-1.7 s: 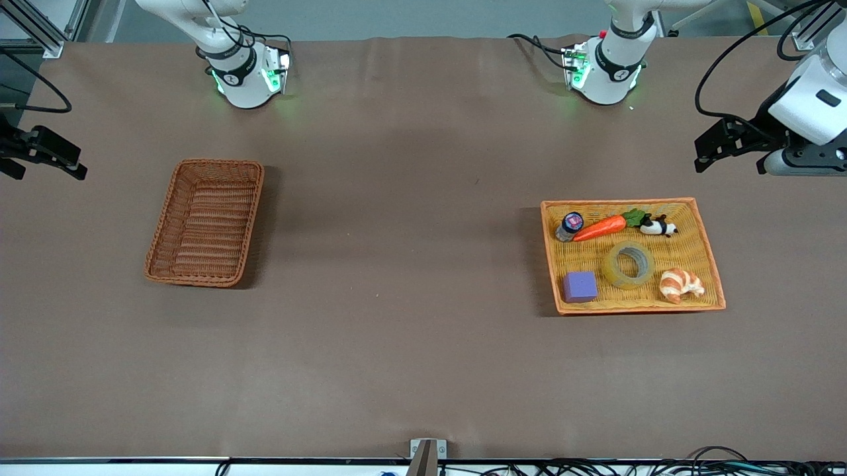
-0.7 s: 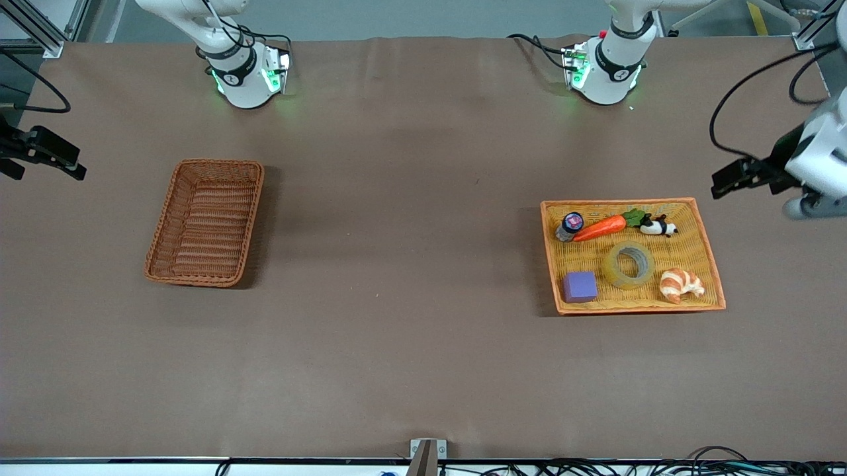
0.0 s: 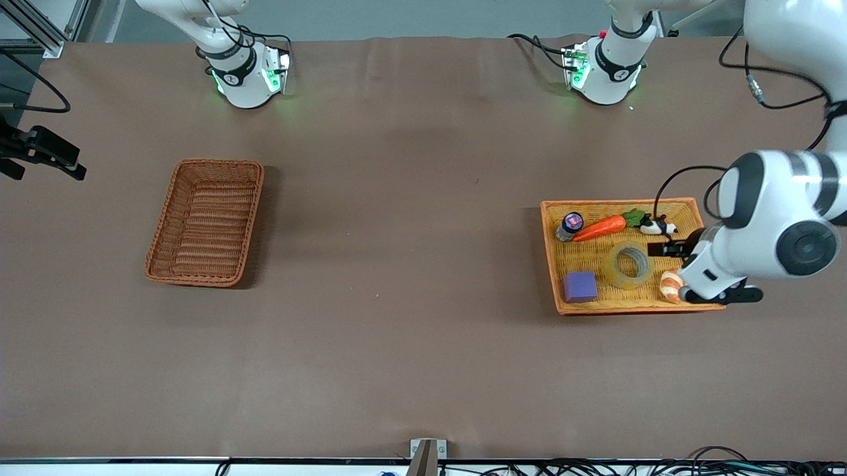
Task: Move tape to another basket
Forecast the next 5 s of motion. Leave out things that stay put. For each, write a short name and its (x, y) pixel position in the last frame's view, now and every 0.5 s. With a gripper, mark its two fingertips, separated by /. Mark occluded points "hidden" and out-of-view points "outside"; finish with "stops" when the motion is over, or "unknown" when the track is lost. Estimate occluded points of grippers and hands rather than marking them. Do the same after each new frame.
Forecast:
yellowish tape roll: (629, 264) (629, 264) (629, 264) (634, 264) (623, 260) (565, 249) (450, 235) (386, 235) (379, 239) stops
robot's left gripper: (654, 250)/(697, 248) (631, 259)/(669, 258) (623, 260)/(655, 258) (639, 261)/(648, 260) (668, 260)/(678, 260) (580, 247)/(590, 246) (456, 235)/(465, 233) (387, 223)/(395, 221) (381, 242)/(400, 239) (414, 244)/(451, 239) (500, 254)/(543, 249)
robot's right gripper: (24, 174)/(81, 175) (25, 175)/(81, 175) (25, 175)/(82, 175) (26, 175)/(83, 175) (26, 175)/(83, 175) (27, 175)/(83, 176) (28, 176)/(84, 176) (28, 176)/(84, 176) (29, 176)/(85, 177) (66, 186)/(119, 181) (222, 218)/(268, 211)

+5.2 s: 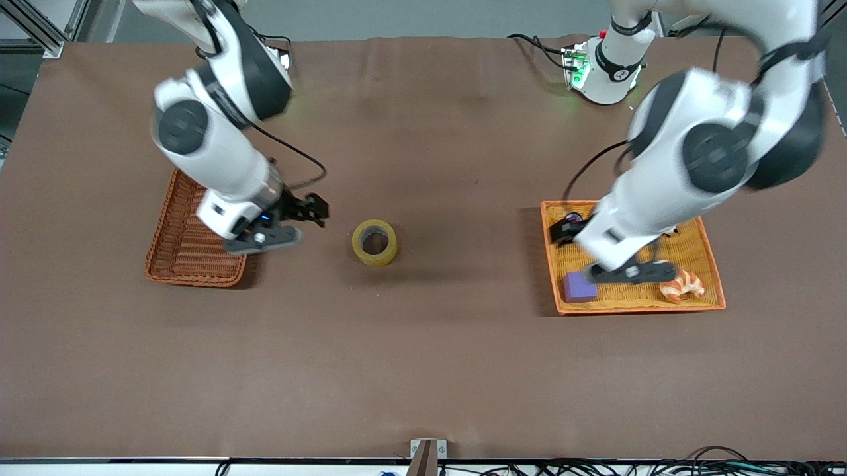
yellowish tape roll: (375, 242) (375, 242) (375, 242) (375, 242) (369, 244) (325, 242) (239, 234) (204, 221) (211, 219) stops
robot's left gripper: (557, 244)/(605, 242) (683, 190)/(737, 192) (718, 171)/(776, 174) (694, 174)/(750, 174) (699, 176)/(754, 174) (698, 178)/(752, 176) (698, 179)/(752, 177) (696, 180)/(750, 178) stops
robot's right gripper: (277, 230)/(319, 223) (338, 241)/(374, 233) (347, 242)/(380, 234) (348, 249)/(377, 242) (351, 250)/(358, 248) (307, 249)/(316, 249) (179, 237)/(189, 236) (182, 227)/(190, 226) (188, 223)/(196, 222) (181, 226)/(204, 223) (120, 224)/(162, 221)

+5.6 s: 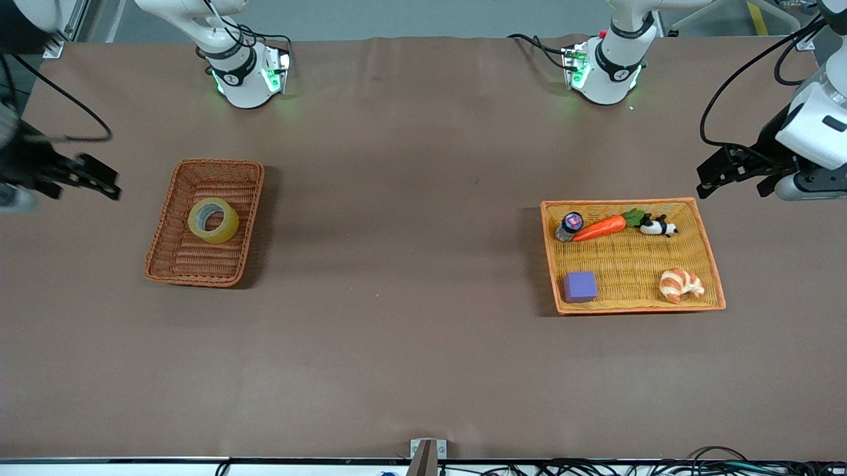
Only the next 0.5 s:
robot's right gripper: (62, 194)/(116, 195) (28, 171)/(86, 174)

